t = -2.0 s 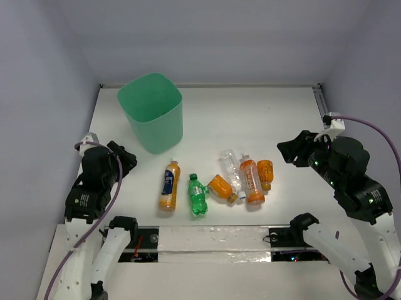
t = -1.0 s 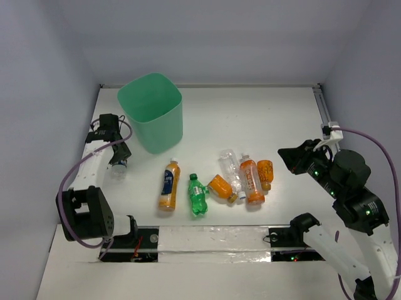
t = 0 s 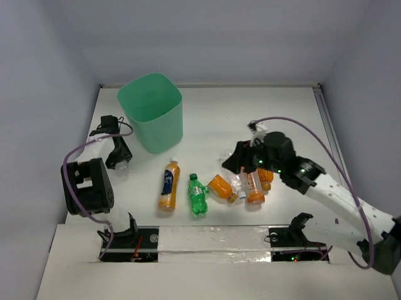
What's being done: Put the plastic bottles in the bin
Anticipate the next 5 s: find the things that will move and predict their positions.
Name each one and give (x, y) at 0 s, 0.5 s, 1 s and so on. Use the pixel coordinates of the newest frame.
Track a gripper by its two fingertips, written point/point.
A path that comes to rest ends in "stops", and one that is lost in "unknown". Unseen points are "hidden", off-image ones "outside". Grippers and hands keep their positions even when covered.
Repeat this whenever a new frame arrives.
clear bottle with black cap: (120, 161) (112, 127) (120, 77) (148, 78) (151, 112) hidden hidden hidden hidden hidden hidden
orange bottle with blue label: (170, 185) (170, 185) (170, 185) (170, 185) (168, 185) (176, 115) (173, 73) (163, 95) (153, 116) (151, 121) (151, 121)
green soda bottle: (197, 196) (197, 195) (197, 195) (198, 197) (198, 197) (198, 197) (198, 197) (198, 197) (198, 197) (198, 198) (182, 170)
left gripper: (128, 161)/(112, 167) (126, 137)/(114, 130) (133, 80)/(123, 91) (157, 81)/(145, 88) (137, 70)/(127, 94) (154, 121)/(149, 132) (172, 160)/(175, 169) (176, 158)/(194, 183) (187, 163)/(200, 189) (195, 168)/(204, 194) (179, 152)/(188, 168)
right gripper: (222, 165)/(237, 173) (178, 147)/(175, 175) (165, 168)/(180, 168) (164, 177)/(178, 175) (162, 179)/(176, 178) (172, 106)/(185, 114) (170, 62)/(181, 76) (174, 93)/(185, 105) (205, 133)/(215, 143) (215, 181)/(227, 184) (214, 188)/(228, 185)

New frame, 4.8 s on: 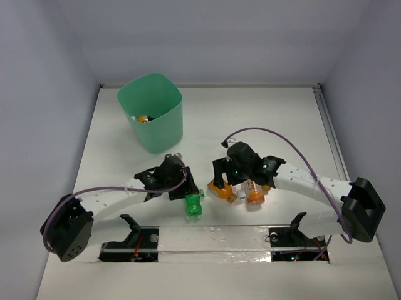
green soda bottle: (192, 198) (167, 129) hidden hidden hidden hidden hidden hidden hidden hidden hidden
small orange juice bottle: (222, 188) (222, 188) (210, 175) (186, 142) (163, 108) (162, 113) stops
clear bottle with white cap: (232, 173) (235, 173) (233, 173) (231, 174) (231, 174) (231, 174) (231, 174) (231, 174) (228, 168) (220, 135) (171, 101)
small textured orange bottle: (265, 174) (266, 174) (266, 174) (266, 174) (266, 174) (266, 174) (266, 174) (265, 174) (265, 175) (266, 175) (266, 148)
left gripper: (190, 178)/(198, 194) (162, 114)/(173, 130) (152, 79)/(163, 102) (136, 59)/(150, 90) (148, 95)/(161, 114) (200, 137)/(203, 144) (221, 139)/(230, 162) (229, 144)/(236, 168) (229, 142)/(235, 164) (217, 108)/(228, 130) (163, 67)/(177, 94)
right gripper: (215, 186)/(229, 184) (213, 191)/(227, 186) (200, 176)/(215, 175) (176, 140)/(192, 146) (167, 90)/(181, 101) (195, 89)/(205, 99) (248, 151)/(260, 162) (261, 163)/(274, 172) (262, 163)/(276, 170) (260, 166)/(275, 172) (259, 137)/(275, 148)

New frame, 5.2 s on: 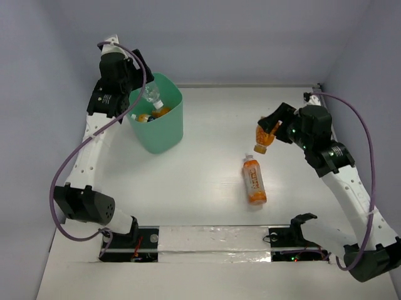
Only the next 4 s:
clear bottle with white cap: (148, 88) (154, 104) hidden (149, 109) stops
small textured orange bottle: (266, 134) (204, 89) hidden (160, 114) (160, 114) (160, 114) hidden (160, 114) (160, 114)
large orange bottle with pale label: (254, 180) (258, 179) (257, 180) (259, 179) (258, 180) (254, 173) (191, 77) (135, 63) (148, 81)
left gripper: (138, 50)/(153, 79) (134, 69)/(152, 91) (173, 98)/(178, 105) (232, 128)/(241, 155) (261, 152)/(263, 177) (261, 162)/(259, 177) (191, 66)/(202, 86) (140, 50)/(154, 75) (146, 53)/(162, 79)
right gripper: (259, 123)/(276, 136) (194, 75)/(212, 85) (183, 71)/(196, 80) (266, 107)/(274, 125) (266, 140)/(275, 156) (262, 154)/(271, 168) (255, 148)/(268, 163) (248, 150)/(263, 162) (250, 142)/(265, 155)

